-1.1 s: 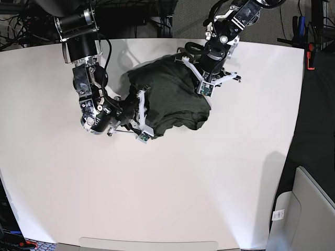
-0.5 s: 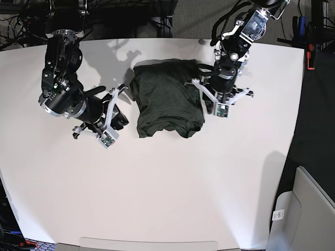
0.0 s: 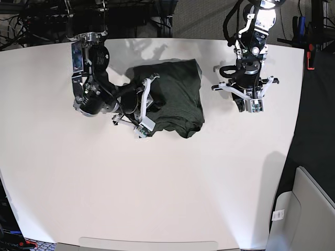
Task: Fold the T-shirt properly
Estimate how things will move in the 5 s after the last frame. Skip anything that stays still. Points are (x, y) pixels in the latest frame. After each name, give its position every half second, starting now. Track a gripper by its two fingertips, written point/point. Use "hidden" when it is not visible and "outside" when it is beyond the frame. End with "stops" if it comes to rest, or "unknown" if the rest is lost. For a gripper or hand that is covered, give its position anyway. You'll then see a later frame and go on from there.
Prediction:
dark green T-shirt: (167, 97) (164, 99) (152, 110) (140, 121) (128, 132) (103, 148) (105, 155) stops
robot's left gripper: (245, 108)/(240, 108) (245, 106)/(241, 107) (265, 107)/(261, 108) (265, 107)/(261, 108) (265, 106)/(261, 107) (272, 101)/(268, 102) (273, 99)/(269, 100) (279, 96)/(275, 97) (278, 62)/(274, 63) (278, 29)/(274, 30) outside
robot's right gripper: (162, 99)/(159, 102) (155, 100)/(152, 103) (183, 67)/(181, 71) (172, 85)/(170, 88) (138, 105)/(135, 108) (95, 117)/(92, 118) (123, 126)/(120, 128) (119, 120)/(116, 122) (118, 84)/(115, 86) (114, 40)/(111, 43) outside

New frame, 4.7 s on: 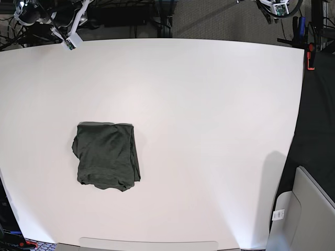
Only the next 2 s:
robot's left gripper: (275, 18)/(270, 19) outside outside (231, 4)/(228, 4) (222, 7)/(219, 8)
robot's right gripper: (103, 18)/(100, 20) outside outside (123, 14)/(120, 15) (131, 19)/(128, 19)

